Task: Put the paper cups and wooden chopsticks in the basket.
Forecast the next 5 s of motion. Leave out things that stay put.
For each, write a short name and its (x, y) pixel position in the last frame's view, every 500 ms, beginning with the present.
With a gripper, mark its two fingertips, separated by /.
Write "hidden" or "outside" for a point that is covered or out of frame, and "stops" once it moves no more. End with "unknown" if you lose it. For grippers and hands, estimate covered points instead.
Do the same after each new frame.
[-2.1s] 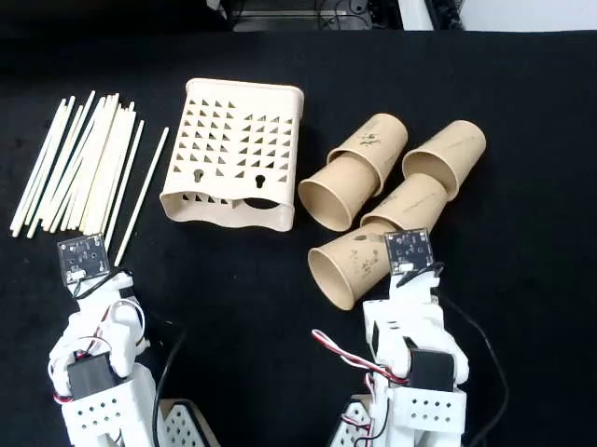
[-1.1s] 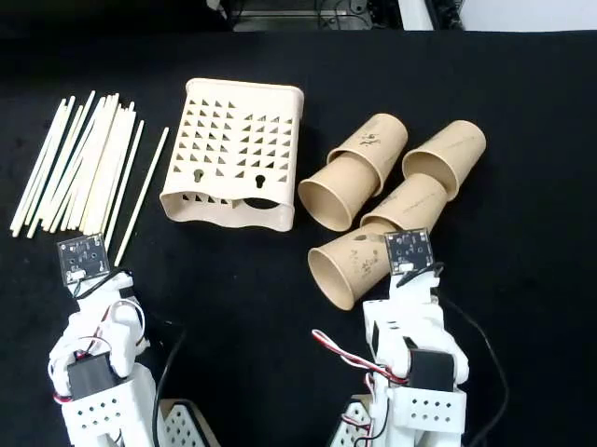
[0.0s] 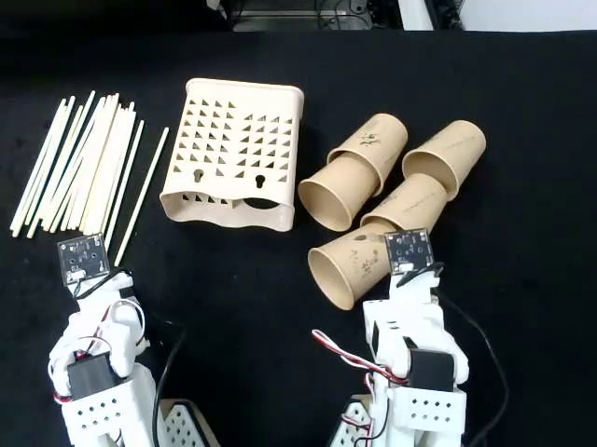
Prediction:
beige plastic basket: (234, 154) (234, 154) (234, 154) (234, 154) (234, 154) (234, 154) (236, 153) (236, 171) (234, 203) (230, 214) (228, 216)
left gripper: (99, 259)/(106, 257) (99, 259)/(106, 257) (99, 259)/(106, 257) (123, 255)/(132, 254) (133, 237)/(173, 233) (152, 210)/(206, 219) (163, 191)/(193, 199) (159, 185)/(174, 186) (147, 180)/(162, 178) (130, 168)/(187, 169) (91, 183)/(157, 177)
right gripper: (397, 255)/(405, 255) (397, 255)/(405, 255) (397, 255)/(405, 255) (397, 255)/(405, 255) (397, 255)/(405, 255) (397, 255)/(405, 255) (397, 255)/(405, 255) (397, 255)/(405, 255) (397, 255)/(405, 255) (397, 255)/(405, 255) (403, 281)/(419, 271)

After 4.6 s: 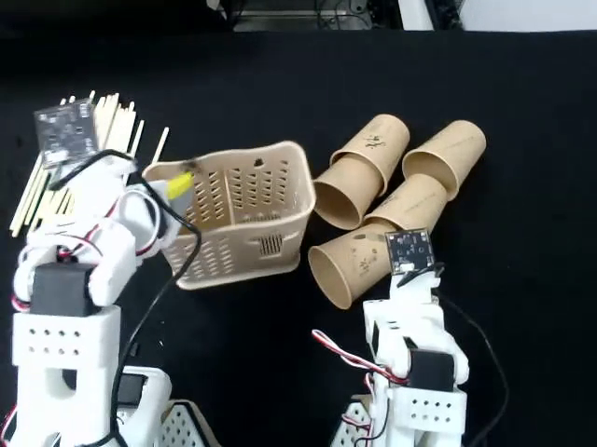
brown paper cup: (353, 264) (353, 264) (356, 264) (362, 264) (368, 264) (364, 268) (326, 233) (267, 172) (263, 184) (263, 192) (263, 193)
left gripper: (126, 166)/(194, 167) (83, 187)/(147, 179) (66, 205)/(126, 195) (66, 221)/(121, 212) (67, 237)/(116, 229) stops
right gripper: (397, 255)/(405, 255) (404, 287)/(422, 275) (398, 293)/(419, 277) (384, 283)/(403, 267) (369, 272)/(386, 257) (380, 265)/(390, 256) (350, 224)/(358, 218) (291, 160)/(301, 153) (278, 162)/(302, 146) (340, 157)/(381, 127) (374, 187)/(410, 159)

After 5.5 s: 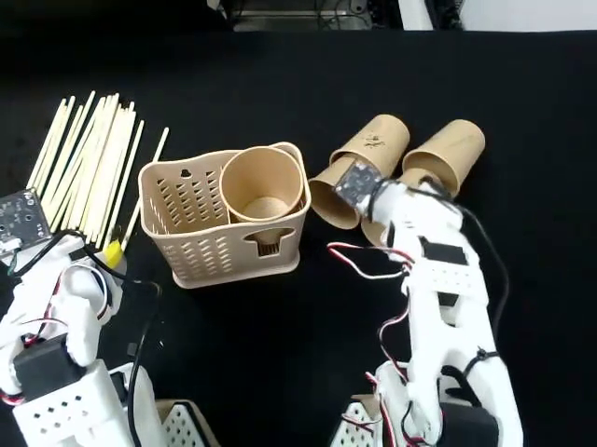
brown paper cup: (403, 210) (397, 218) (332, 194) (272, 166) (255, 172) (260, 184) stops
right gripper: (396, 227)/(424, 205) (407, 216)/(416, 210) (352, 176)/(363, 168) (297, 149)/(308, 142) (284, 160)/(304, 145) (348, 152)/(410, 98) (363, 162)/(433, 103) (362, 178)/(428, 124) (360, 194)/(423, 145) (361, 196)/(425, 146) (361, 195)/(428, 141)

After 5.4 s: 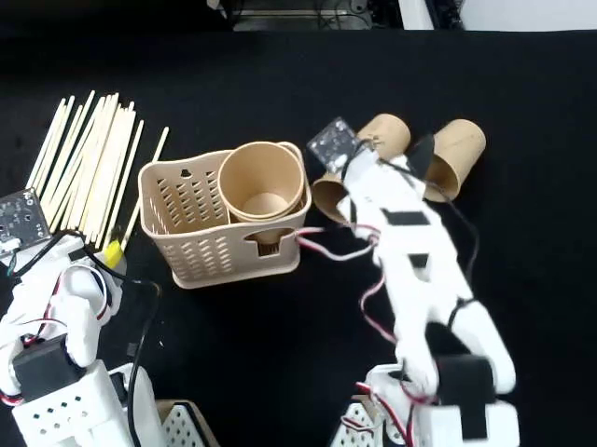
brown paper cup: (351, 183) (351, 185) (351, 188) (342, 192) (330, 196) (316, 200) (298, 197) (294, 183) (260, 177) stops
brown paper cup: (374, 153) (357, 159) (340, 165) (327, 168) (314, 171) (299, 176) (278, 183) (267, 179) (261, 182) stops
right gripper: (362, 194)/(430, 138) (364, 187)/(406, 153) (367, 180)/(382, 168) (361, 177)/(371, 168) (353, 174)/(363, 164) (341, 172)/(352, 162) (316, 169)/(327, 160) (289, 156)/(300, 147) (271, 152)/(291, 137) (362, 147)/(403, 115) (427, 174)/(472, 140)

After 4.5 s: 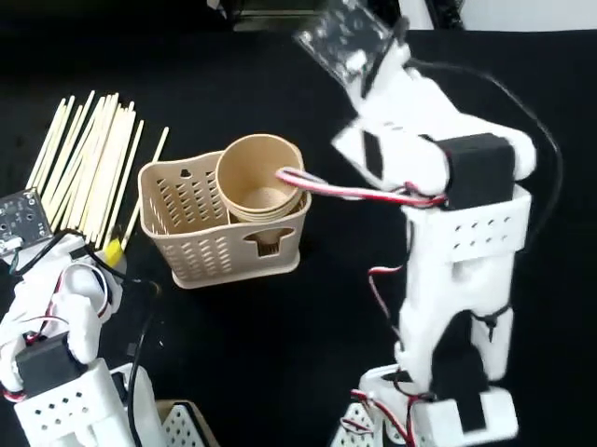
brown paper cup: hidden (445, 159) (439, 161) (407, 161) (359, 158) (272, 177) (262, 183) (257, 166) (259, 172) stops
left gripper: (67, 236)/(117, 228) (67, 236)/(117, 228) (67, 236)/(117, 228) (67, 236)/(117, 228) (67, 236)/(117, 228) (67, 236)/(117, 228) (67, 236)/(117, 228) (67, 235)/(117, 228) (65, 230)/(116, 221) (65, 208)/(122, 198) (108, 194)/(168, 196)
right gripper: (362, 147)/(403, 115) (427, 174)/(472, 140) (441, 174)/(464, 156) (426, 165)/(437, 157) (399, 158)/(410, 149) (313, 158)/(325, 149) (292, 162)/(302, 154) (270, 130)/(284, 120) (309, 128)/(336, 110) (419, 150)/(440, 138) (422, 203)/(438, 194)

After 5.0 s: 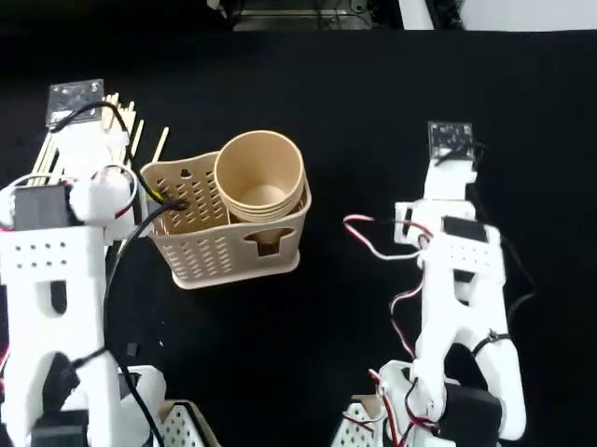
beige plastic basket: (228, 216) (244, 201) (246, 208) stops
brown paper cup: (263, 193) (281, 173) (285, 189) stops
brown paper cup: (262, 186) (281, 167) (285, 183) stops
brown paper cup: (260, 178) (280, 157) (285, 175) stops
brown paper cup: (261, 183) (280, 162) (285, 180) stops
brown paper cup: (259, 173) (279, 152) (285, 170) stops
pile of wooden chopsticks: (78, 166) (78, 166) (78, 166) (78, 166) (73, 166) (68, 166) stops
wooden chopstick: (82, 164) (82, 164) (82, 164) (82, 164) (76, 164) (71, 164) (63, 163) (55, 159) (46, 151) (58, 113) (72, 79)
wooden chopstick: (95, 166) (95, 166) (95, 166) (95, 166) (87, 166) (79, 166) (69, 165) (59, 163) (52, 161) (50, 113) (55, 86)
left gripper: (108, 194)/(168, 196) (155, 168)/(179, 168) (146, 151)/(220, 153) (49, 144)/(112, 142) (54, 146)/(108, 145) (59, 148)/(103, 149) (59, 146)/(88, 147) (49, 140)/(64, 140) (38, 137)/(53, 135) (46, 124)/(63, 120) (58, 119)/(76, 115)

